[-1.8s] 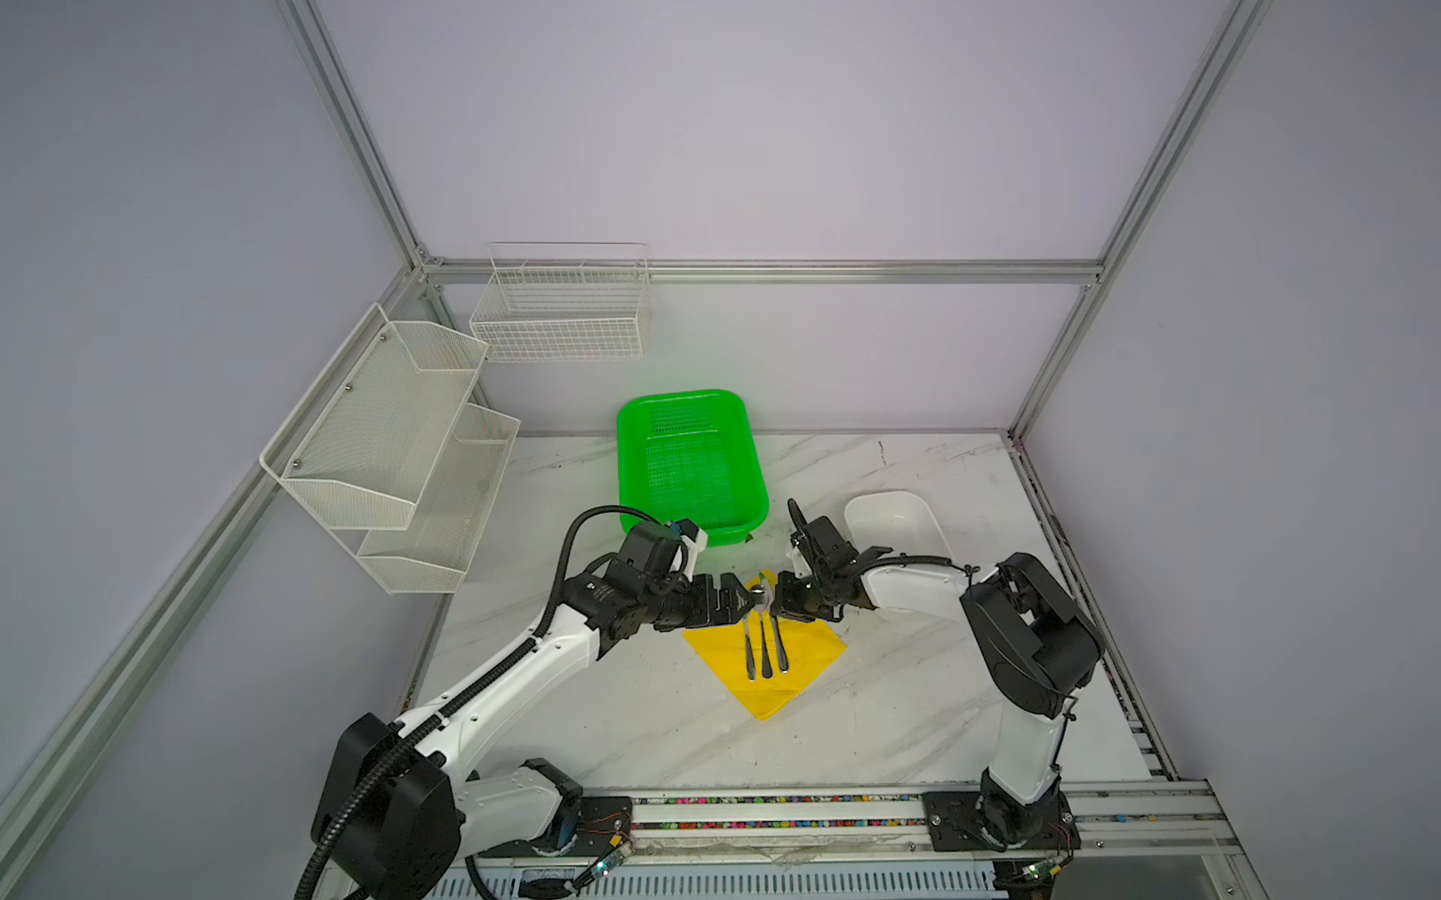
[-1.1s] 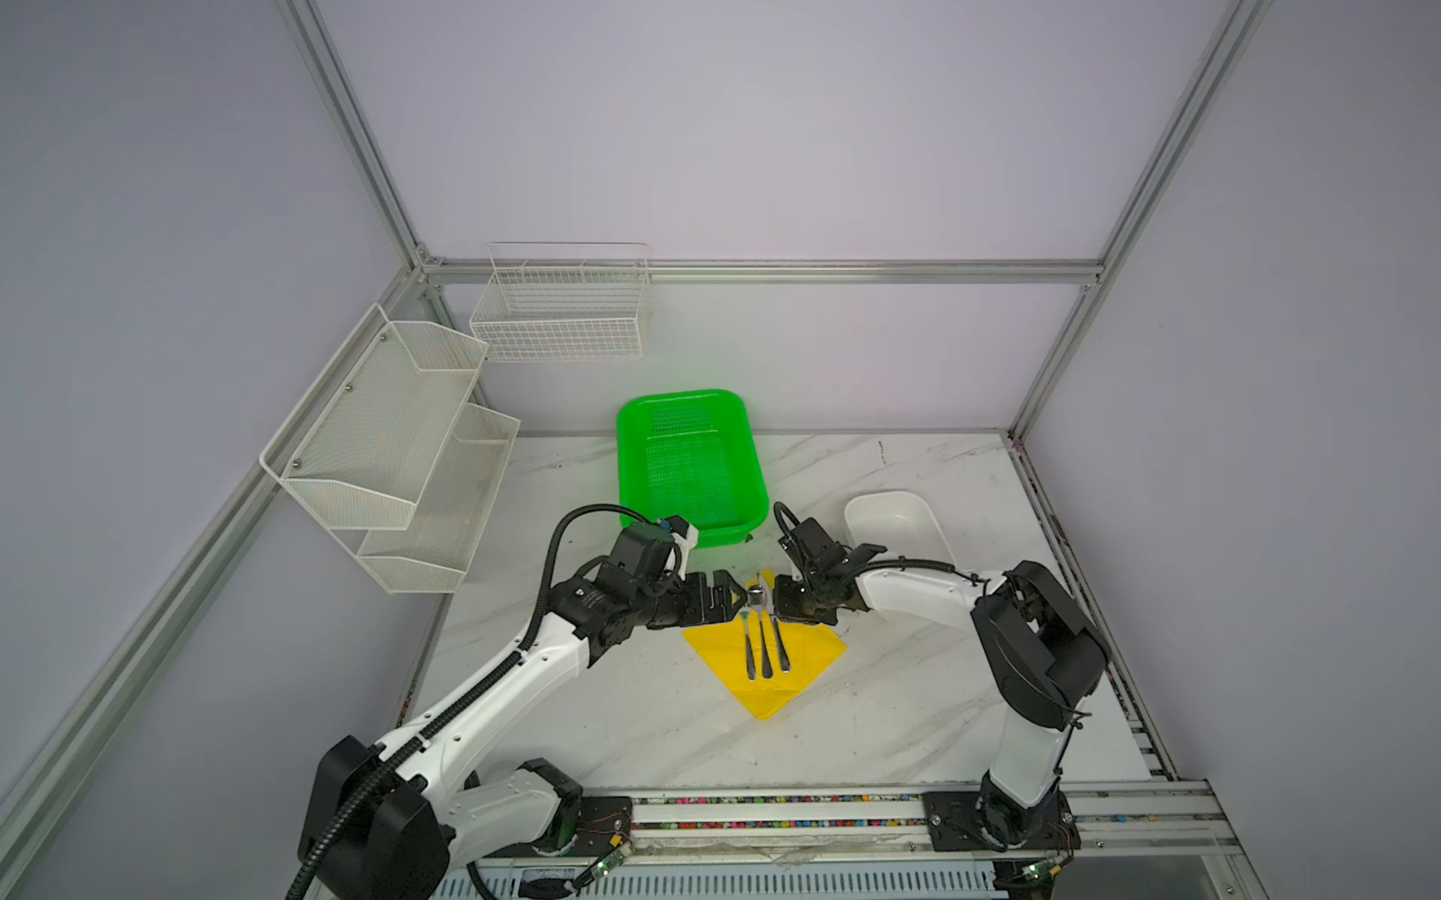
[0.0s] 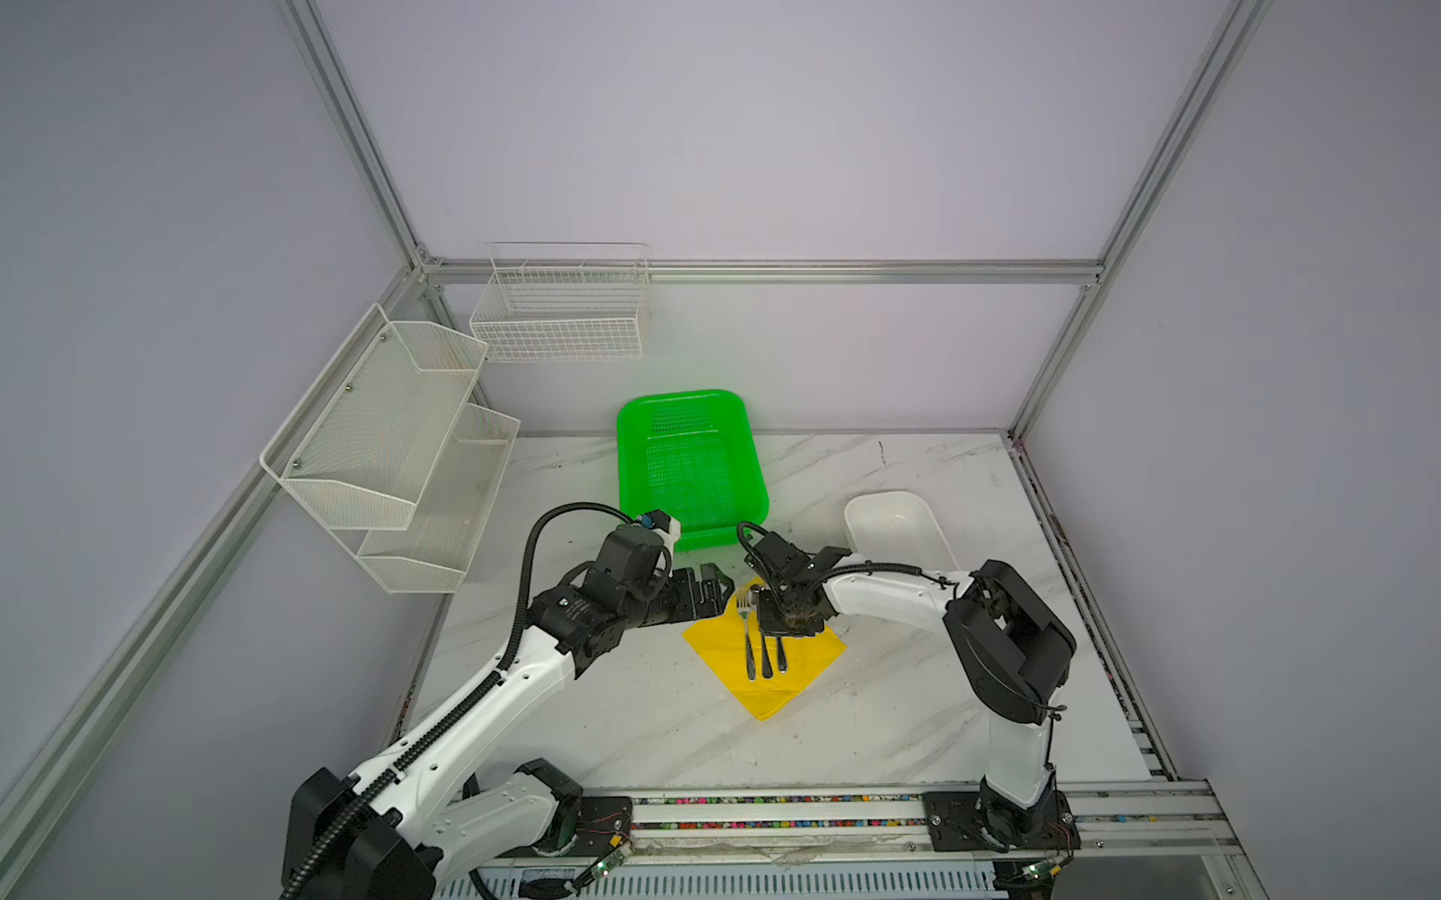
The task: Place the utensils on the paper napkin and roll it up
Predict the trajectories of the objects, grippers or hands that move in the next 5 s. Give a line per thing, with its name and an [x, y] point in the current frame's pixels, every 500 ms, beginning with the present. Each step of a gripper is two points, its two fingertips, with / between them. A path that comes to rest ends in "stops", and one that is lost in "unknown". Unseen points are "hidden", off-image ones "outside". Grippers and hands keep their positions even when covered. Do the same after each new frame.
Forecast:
robot's left gripper: [680, 595]/[731, 585] [679, 597]/[730, 587] [674, 594]/[726, 583] [662, 593]/[715, 580] [659, 595]/[712, 581] [658, 595]/[710, 579] [642, 592]/[695, 572] [626, 595]/[680, 574] [622, 598]/[676, 577] [621, 607]/[675, 586] [653, 604]/[706, 598]
robot's right gripper: [772, 626]/[780, 626] [773, 625]/[780, 625] [771, 619]/[783, 620] [756, 630]/[766, 630] [760, 632]/[764, 632] [763, 629]/[770, 629] [749, 621]/[759, 621] [742, 630]/[751, 630] [747, 629]/[753, 629] [749, 621]/[763, 622] [762, 683]/[783, 691]

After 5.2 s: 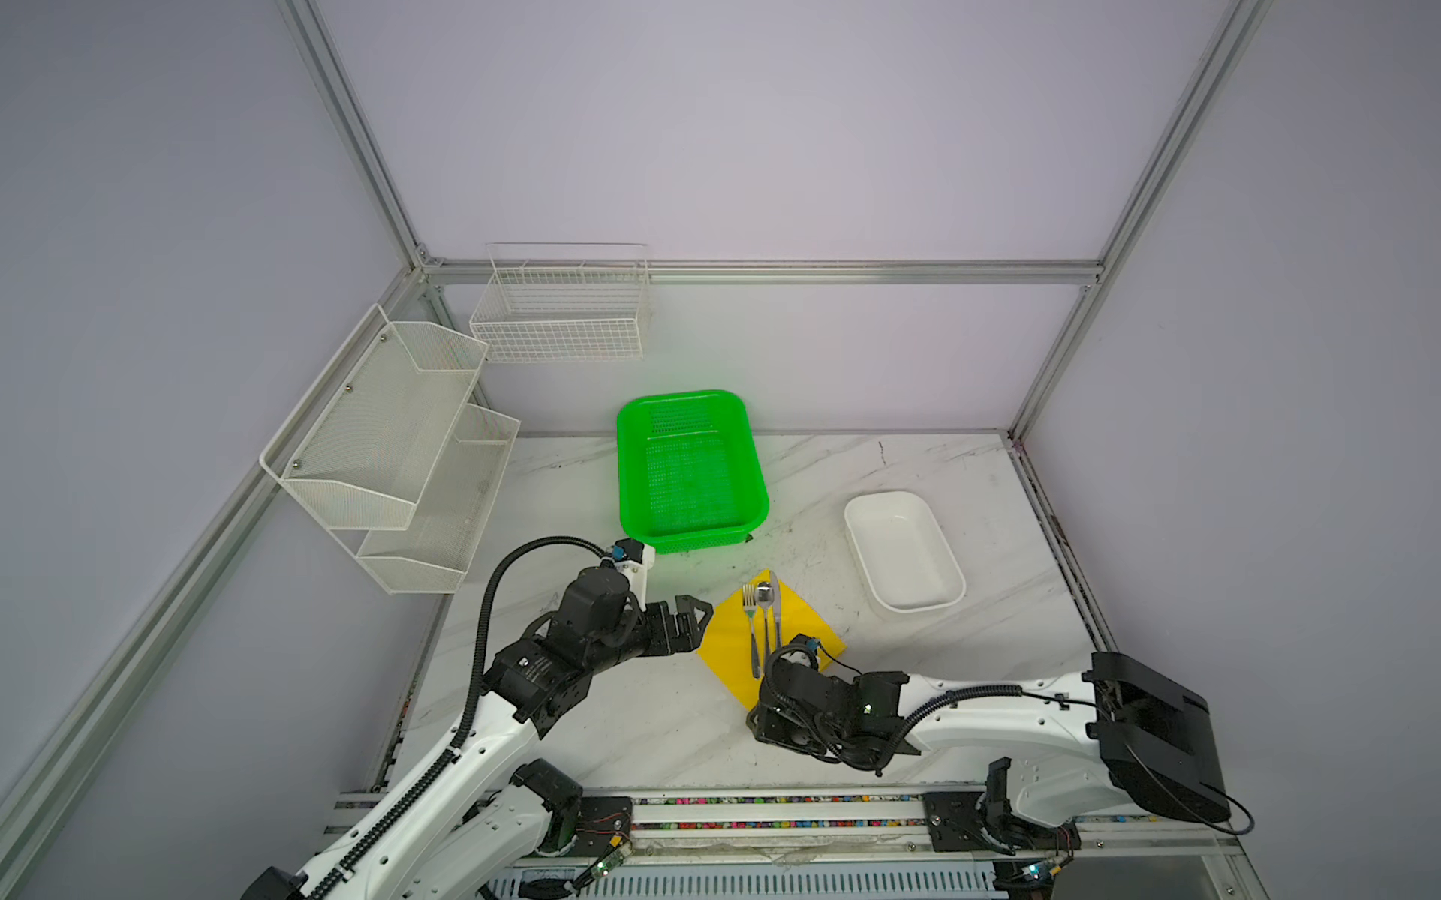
robot's left gripper: [659, 614]/[710, 609] [665, 620]/[714, 618] [671, 626]/[715, 627] [695, 625]/[735, 642] [748, 649]/[768, 698] [771, 666]/[770, 722] [770, 680]/[765, 726] [768, 686]/[764, 713] [759, 696]/[757, 707] [750, 701]/[750, 702] [750, 692]/[750, 694]
robot's right gripper: [749, 716]/[770, 724] [746, 728]/[768, 739] [749, 673]/[768, 690] [761, 676]/[779, 693] [805, 661]/[822, 681] [813, 653]/[831, 672] [815, 652]/[833, 670] [814, 653]/[833, 672] [816, 655]/[834, 674] stops

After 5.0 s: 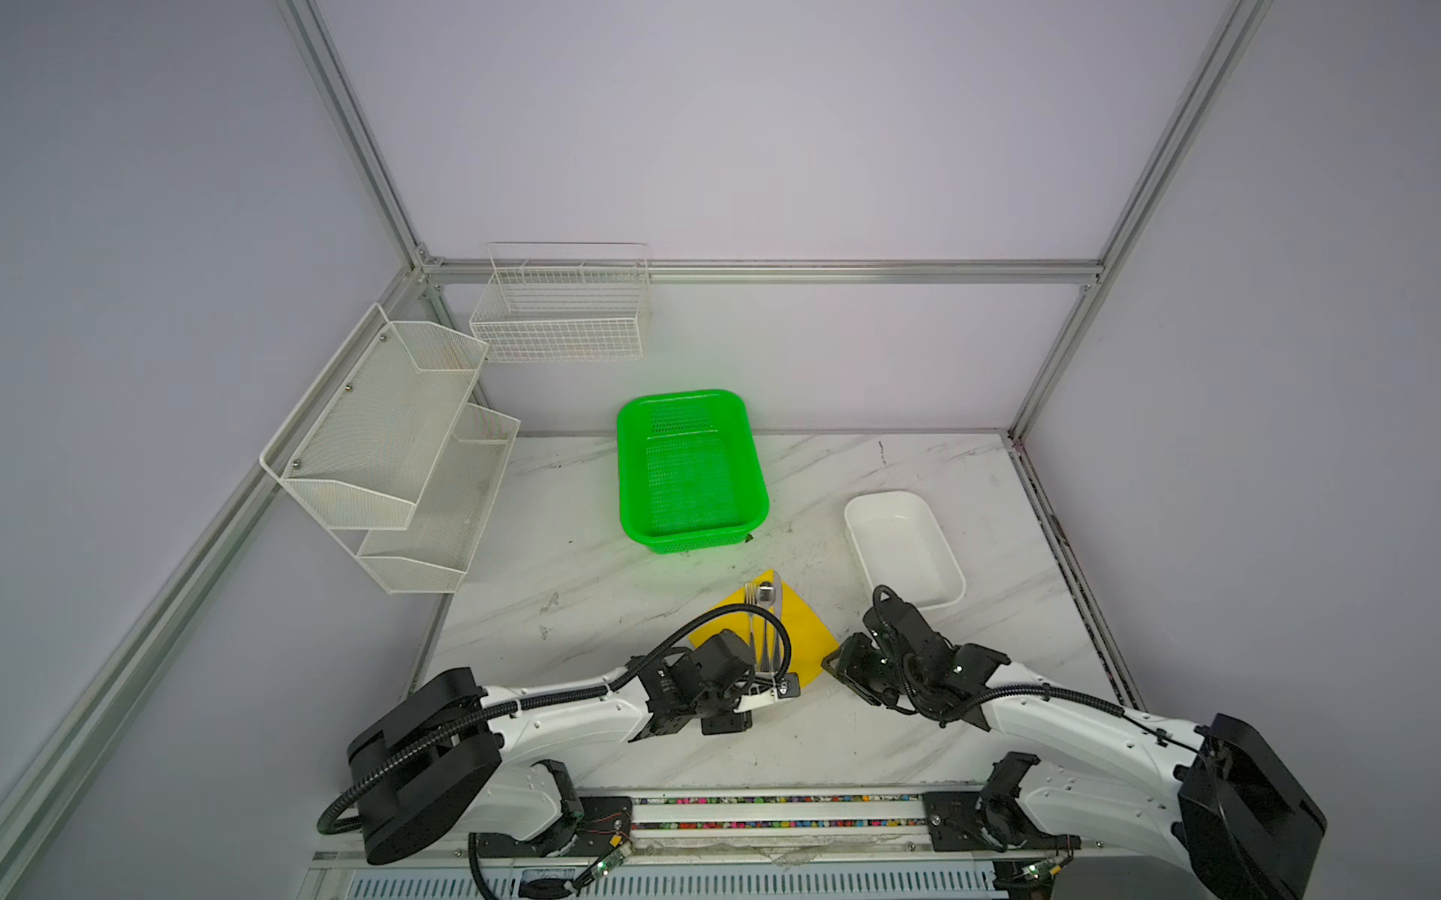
robot's left gripper: [750, 691]/[750, 693] [751, 679]/[752, 680] [758, 667]/[758, 669] [759, 662]/[759, 663] [758, 656]/[759, 658] [757, 655]/[759, 658] [755, 648]/[758, 652] [747, 643]/[757, 657] [740, 611]/[760, 623] [739, 649]/[756, 653] [734, 654]/[756, 660]
robot's right gripper: [824, 662]/[840, 675] [820, 662]/[832, 671] [814, 667]/[821, 671] [816, 648]/[822, 653] [775, 672]/[779, 673] stops

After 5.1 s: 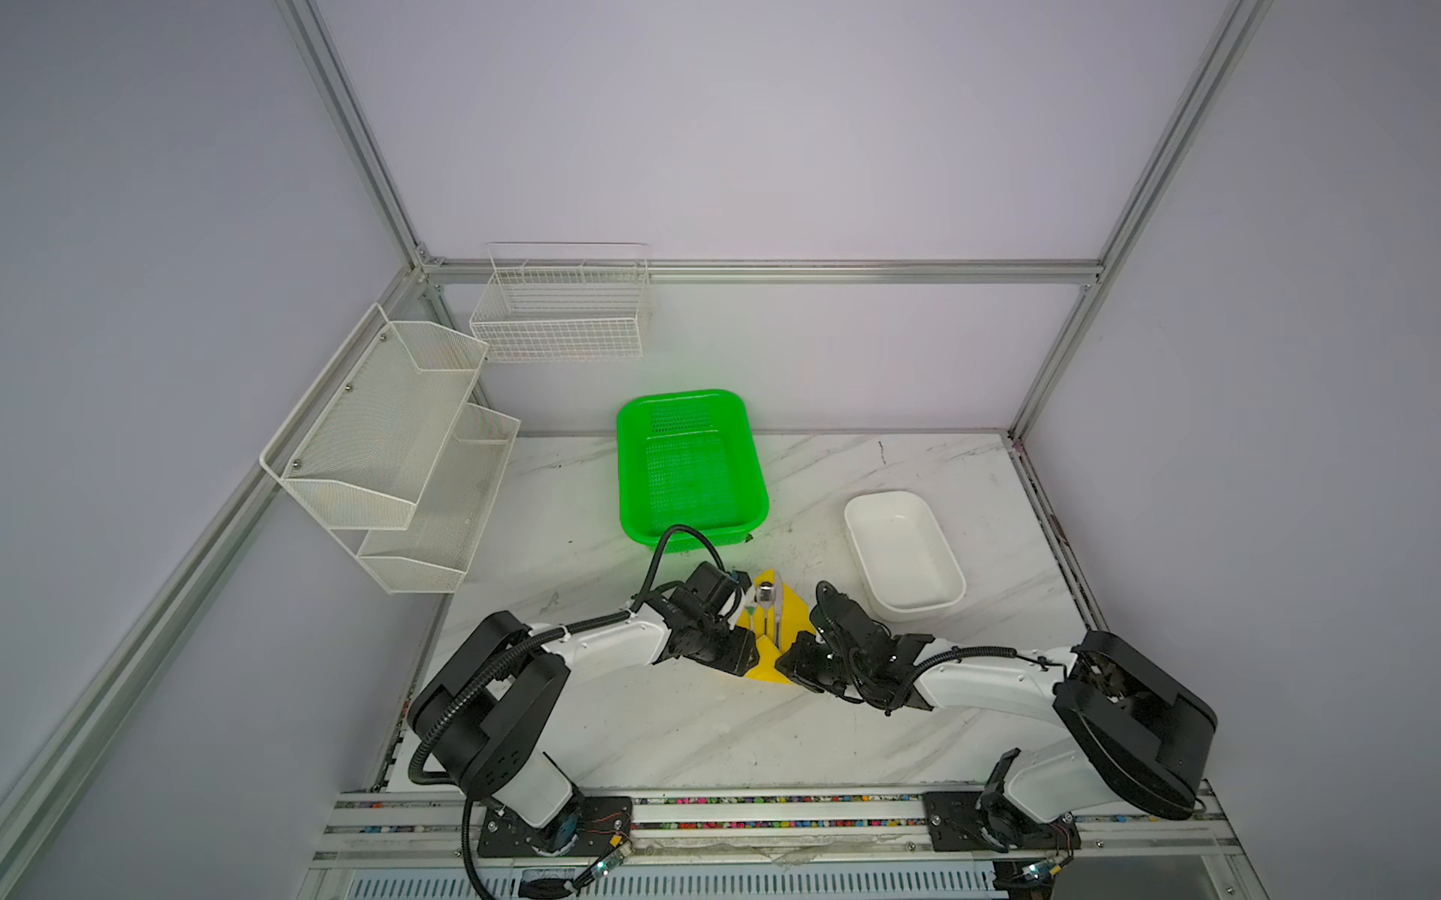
robot's left gripper: [735, 654]/[757, 661] [742, 653]/[761, 660] [752, 647]/[756, 648] [755, 641]/[756, 641] [751, 637]/[752, 638] [747, 638]/[748, 639] [739, 629]/[749, 630] [760, 643]/[765, 644] [764, 665]/[771, 665] stops
robot's right gripper: [776, 665]/[781, 668] [776, 666]/[781, 669] [777, 667]/[783, 670] [778, 668]/[784, 671] [778, 666]/[786, 669] [781, 665]/[787, 668] [781, 666]/[786, 668] [781, 666]/[786, 668] [781, 666]/[786, 668] [787, 658]/[794, 662] [825, 636]/[841, 648]

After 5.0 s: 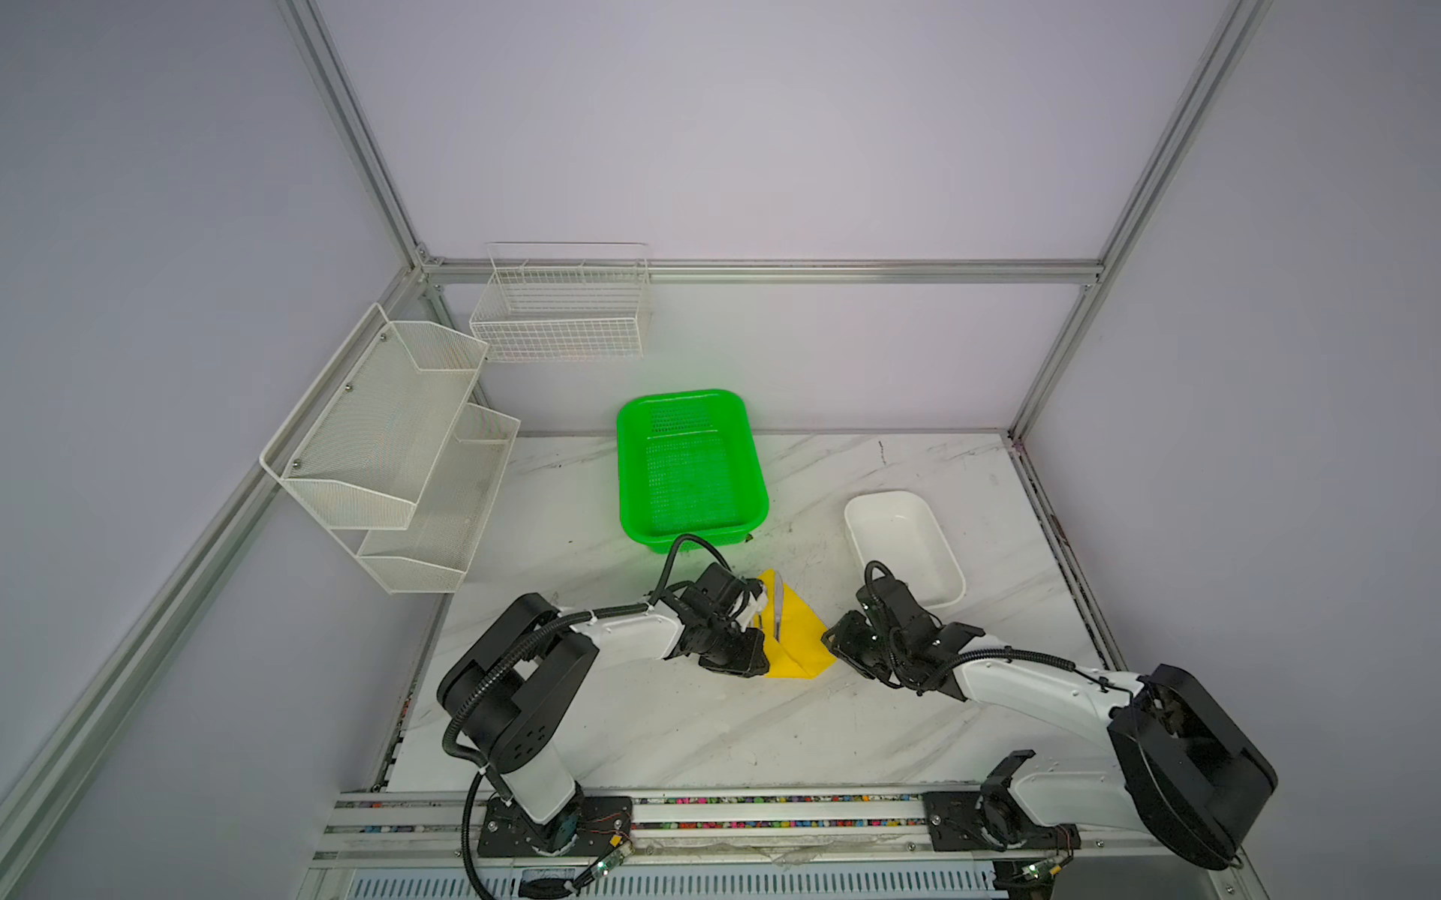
robot's right gripper: [825, 636]/[841, 649] [833, 636]/[850, 648] [814, 645]/[828, 655] [803, 637]/[817, 649] [798, 648]/[812, 662] [796, 660]/[811, 675] [809, 636]/[821, 653] [807, 622]/[814, 632] [792, 611]/[793, 613] stops

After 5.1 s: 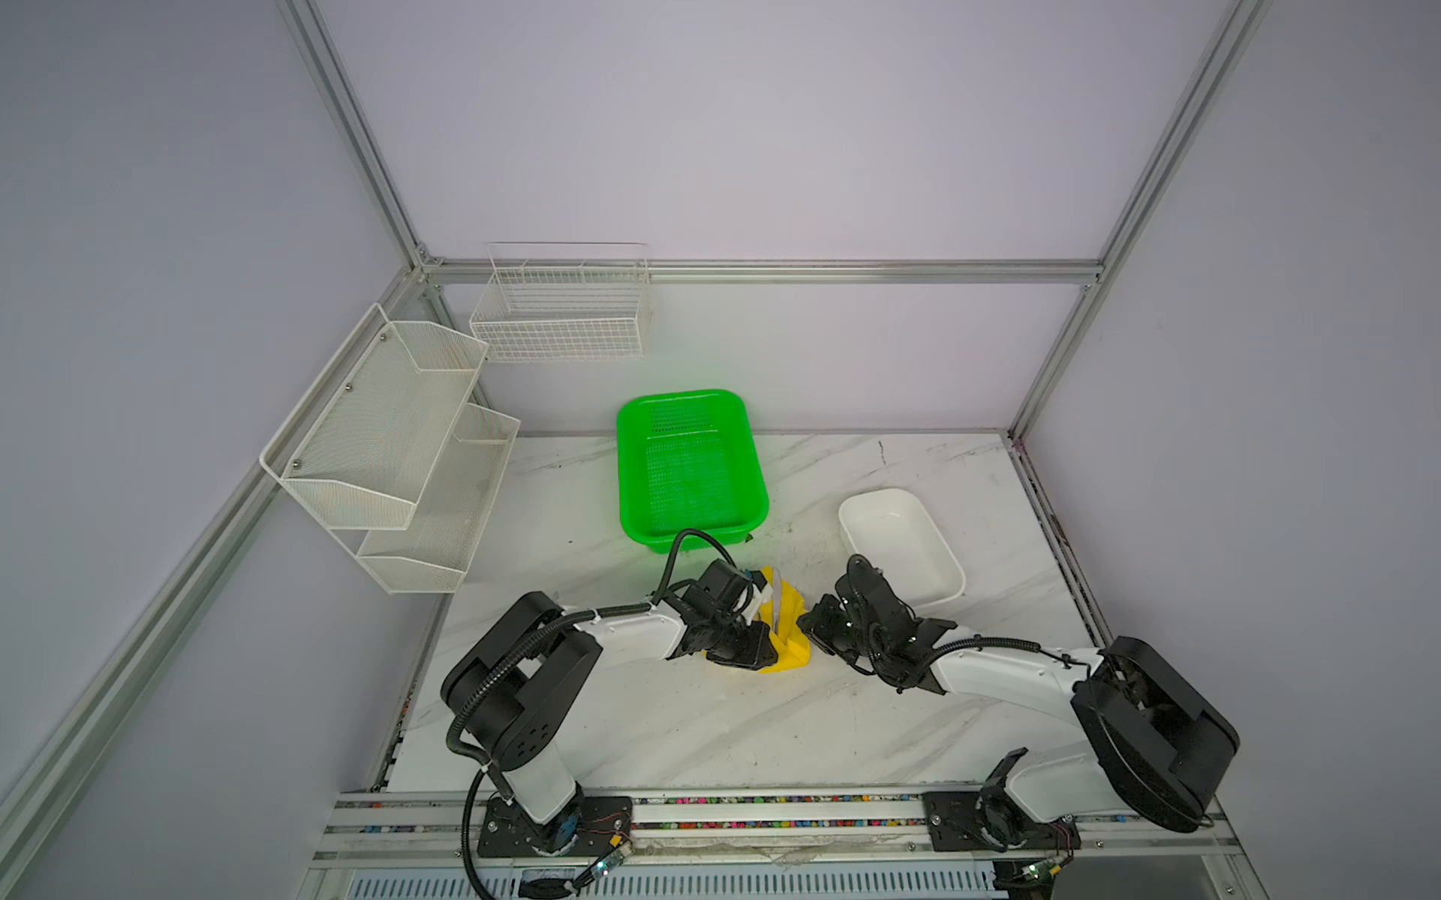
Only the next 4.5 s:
robot's left gripper: [770, 658]/[776, 659] [769, 655]/[775, 655] [769, 655]/[774, 655] [768, 655]/[774, 655] [768, 655]/[774, 655] [780, 653]/[786, 653] [778, 656]/[782, 656] [778, 652]/[780, 652] [767, 638]/[769, 637] [752, 639]/[754, 638]
robot's right gripper: [798, 622]/[800, 623] [773, 619]/[780, 624] [778, 632]/[793, 639] [784, 648]/[802, 655] [789, 657]/[799, 660] [791, 657]/[797, 658] [788, 649]/[795, 651] [786, 643]/[788, 644] [770, 639]/[772, 639] [757, 641]/[762, 642]

